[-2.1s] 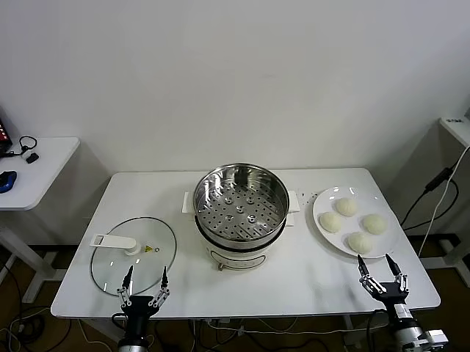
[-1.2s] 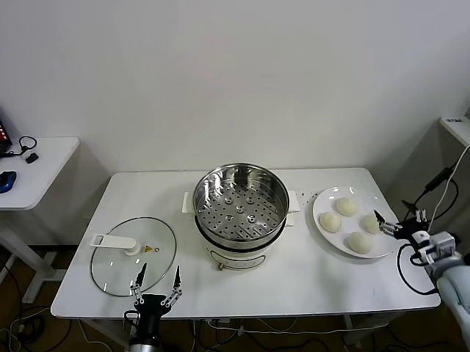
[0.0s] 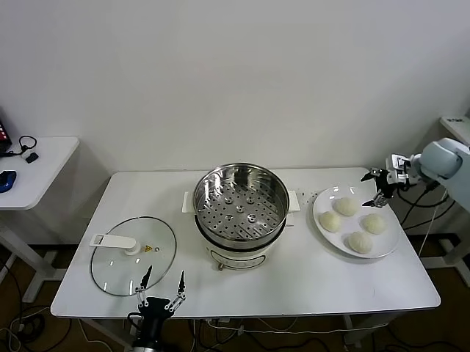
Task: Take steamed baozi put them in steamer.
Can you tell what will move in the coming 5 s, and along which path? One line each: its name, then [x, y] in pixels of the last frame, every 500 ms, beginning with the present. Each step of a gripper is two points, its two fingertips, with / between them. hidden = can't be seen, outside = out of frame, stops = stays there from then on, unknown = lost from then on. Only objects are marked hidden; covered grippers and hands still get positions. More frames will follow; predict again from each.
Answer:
white baozi: [347, 207] [347, 207] [347, 207] [347, 207] [347, 207] [346, 206] [345, 203] [340, 185] [310, 160] [260, 168] [243, 177]
robot's left gripper: [152, 266]/[183, 271] [145, 269]/[176, 274] [142, 273]/[173, 278] [142, 275]/[172, 281] [139, 276]/[169, 282] [140, 276]/[170, 282] [139, 277]/[169, 283] [136, 276]/[166, 282] [137, 275]/[167, 281] [134, 274]/[165, 280] [132, 272]/[163, 278]
robot's right gripper: [363, 183]/[365, 207] [357, 182]/[364, 204] [350, 189]/[357, 210] [350, 194]/[356, 215] [346, 195]/[351, 216] [345, 199]/[348, 215] [345, 196]/[349, 212] [335, 169]/[343, 185] [291, 147]/[306, 161] [245, 164]/[264, 173] [232, 173]/[250, 181]

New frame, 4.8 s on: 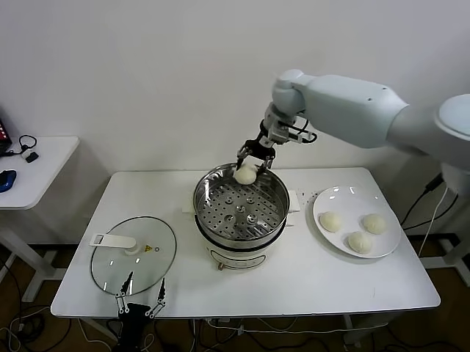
white baozi: [245, 174] [239, 182] [237, 186] stops
robot's right gripper: [234, 169]/[253, 177] [229, 178]/[247, 186] [228, 181]/[245, 189] [227, 181]/[248, 191] [229, 172]/[253, 183] [259, 161]/[284, 177] [310, 175]/[329, 196] [326, 195]/[337, 218] [327, 206]/[336, 228] stops

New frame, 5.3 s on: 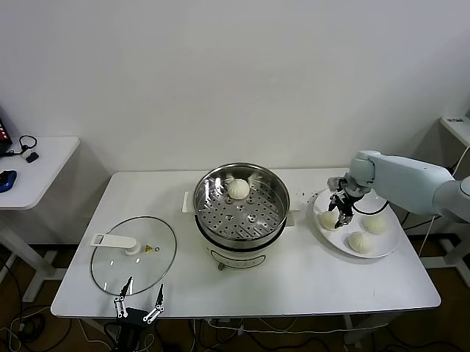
white baozi: [330, 220] [332, 217] [320, 192] [280, 176] [254, 184] [235, 197] [219, 207] stops
robot's left gripper: [132, 277]/[162, 284] [132, 275]/[162, 283] [135, 272]/[165, 280] [139, 269]/[168, 278] [134, 267]/[164, 276] [134, 266]/[164, 274] [134, 266]/[164, 274] [133, 267]/[164, 275] [136, 269]/[166, 277] stops
robot's right gripper: [330, 210]/[336, 226] [331, 203]/[338, 219] [317, 176]/[323, 193] [272, 160]/[276, 179] [230, 175]/[233, 193] [220, 191]/[223, 209] [218, 191]/[222, 212] [226, 182]/[230, 206] [288, 169]/[297, 193] [338, 192]/[352, 215] [357, 210]/[372, 233]

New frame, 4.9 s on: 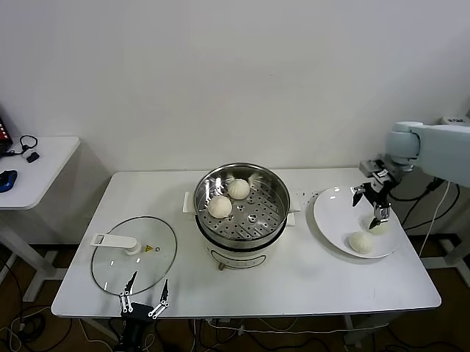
white baozi: [360, 242] [360, 242] [360, 242] [360, 242] [360, 242] [359, 235] [344, 207] [308, 183] [261, 200] [243, 219] [237, 225]
robot's right gripper: [356, 206]/[370, 229] [357, 221]/[370, 244] [354, 225]/[367, 247] [355, 228]/[368, 250] [355, 230]/[366, 249] [356, 226]/[367, 244] [335, 187]/[352, 204] [288, 173]/[313, 185] [243, 200]/[269, 207] [228, 216]/[253, 221] [225, 223]/[250, 226]

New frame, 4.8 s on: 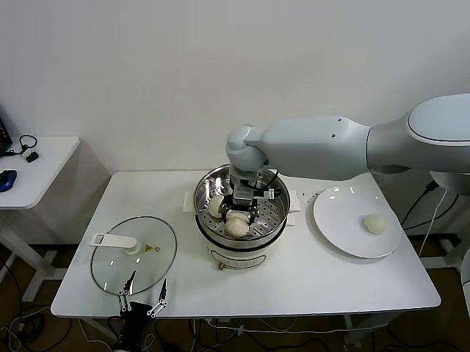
white baozi: [375, 224] [375, 224] [375, 224] [375, 224] [375, 224] [375, 224] [375, 224] [375, 224] [375, 224] [377, 218] [365, 201]
robot's right gripper: [225, 222]/[249, 225] [223, 224]/[251, 228] [229, 212]/[258, 217] [268, 178]/[295, 191] [332, 172]/[351, 192] [364, 187]/[380, 209] [370, 204]/[382, 226] [371, 211]/[381, 233] [372, 214]/[382, 235] [375, 214]/[382, 230] [364, 187]/[371, 204]

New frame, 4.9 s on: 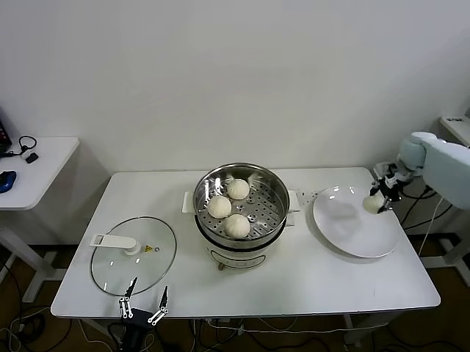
white baozi: [373, 204] [332, 187] [290, 183] [265, 192] [261, 200] [263, 203] [262, 207] stops
robot's left gripper: [137, 278]/[167, 286] [140, 275]/[170, 284] [139, 274]/[169, 283] [137, 275]/[167, 283] [134, 275]/[164, 283] [135, 274]/[164, 283] [134, 273]/[164, 281] stops
robot's right gripper: [371, 195]/[378, 212] [333, 168]/[338, 187] [291, 172]/[293, 191] [263, 182]/[266, 200] [260, 190]/[264, 207] [260, 193]/[265, 210] [259, 190]/[265, 212] [265, 174]/[270, 199] [264, 150]/[257, 176] [276, 133]/[256, 158] [320, 130]/[289, 143]

